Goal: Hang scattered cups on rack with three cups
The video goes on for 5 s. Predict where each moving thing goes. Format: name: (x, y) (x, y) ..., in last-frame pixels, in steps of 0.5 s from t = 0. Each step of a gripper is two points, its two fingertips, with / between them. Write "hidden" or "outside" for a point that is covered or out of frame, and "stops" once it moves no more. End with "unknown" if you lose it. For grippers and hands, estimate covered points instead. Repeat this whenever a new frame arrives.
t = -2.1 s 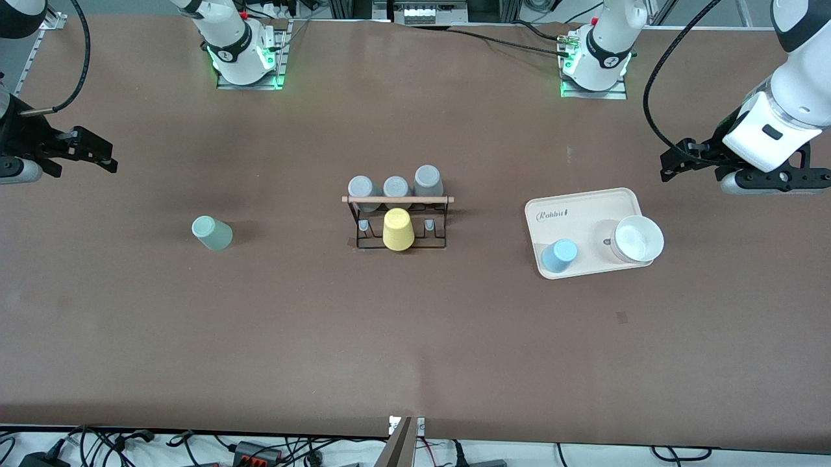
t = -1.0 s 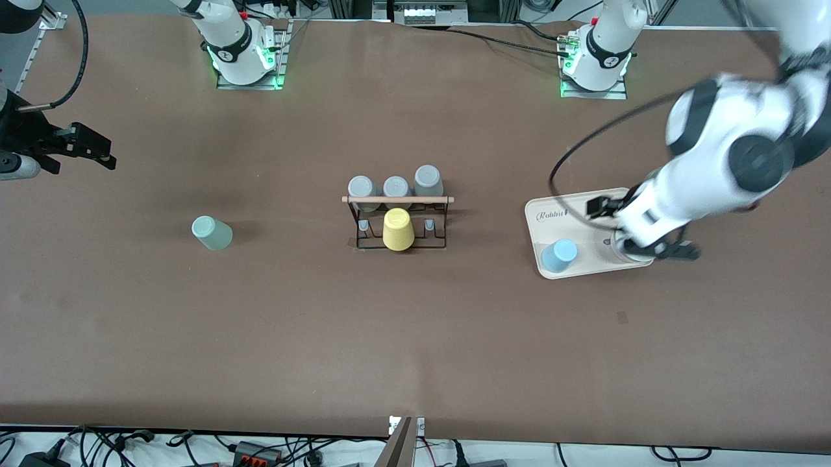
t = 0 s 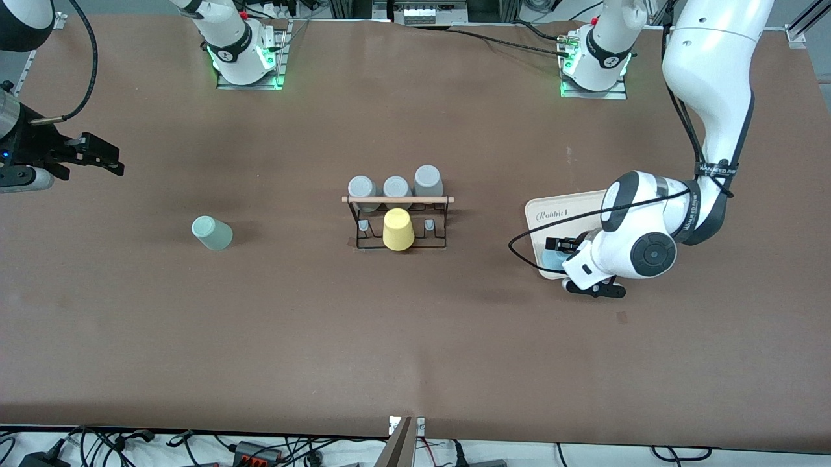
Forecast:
light blue cup: (560, 256) (560, 256) (560, 256) (558, 254) (537, 237) (492, 224) (449, 233) (441, 233) (435, 233) hidden hidden
robot's left gripper: (552, 244)/(587, 248) (544, 249)/(579, 253) (548, 252)/(573, 255) (549, 252)/(573, 255) (540, 234)/(566, 239) (476, 193)/(505, 200) (443, 218)/(471, 224) (430, 211)/(457, 219) (430, 213)/(457, 222) (425, 211)/(450, 221) (423, 221)/(455, 235)

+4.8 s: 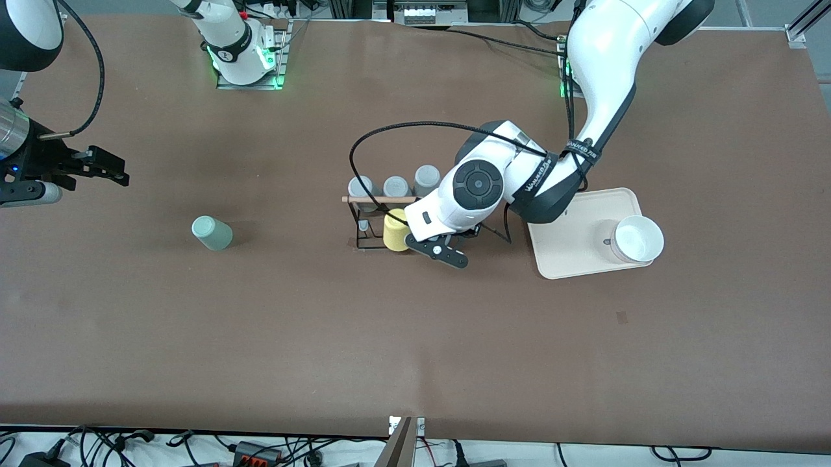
robot's left gripper: (425, 219)/(451, 230) (444, 231)/(484, 245) (559, 234)/(607, 240) (603, 225)/(652, 226) (643, 224)/(693, 218) (636, 203)/(684, 197) (647, 202)/(697, 197) (647, 197)/(696, 194) (651, 194)/(700, 192) (662, 196)/(712, 192) (665, 195)/(715, 191)
robot's right gripper: (76, 185)/(125, 182) (75, 185)/(124, 182) (97, 202)/(143, 198) (117, 218)/(158, 215) (144, 240)/(182, 237) (171, 236)/(207, 233) (185, 233)/(219, 230) (188, 229)/(221, 226) (189, 229)/(221, 227) (192, 232)/(220, 230) (191, 234)/(214, 232)

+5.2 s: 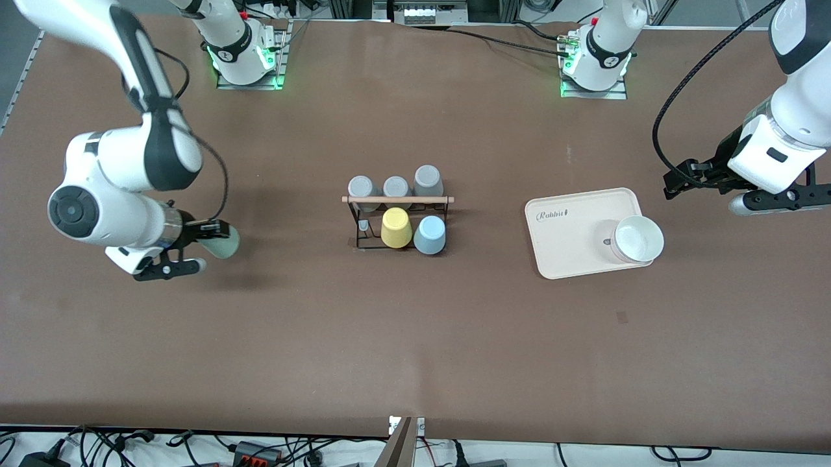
mint green cup: (219, 239) (289, 241) (338, 234) (355, 230) (362, 229) (364, 231) stops
robot's right gripper: (198, 237)/(224, 234) (275, 235)/(303, 232) (320, 224)/(348, 224) (339, 215)/(366, 217) (343, 216)/(370, 219) (346, 217)/(373, 222) (329, 222)/(369, 230) (225, 232)/(268, 242) (85, 236)/(134, 235) (46, 218)/(99, 218) (65, 196)/(116, 195)

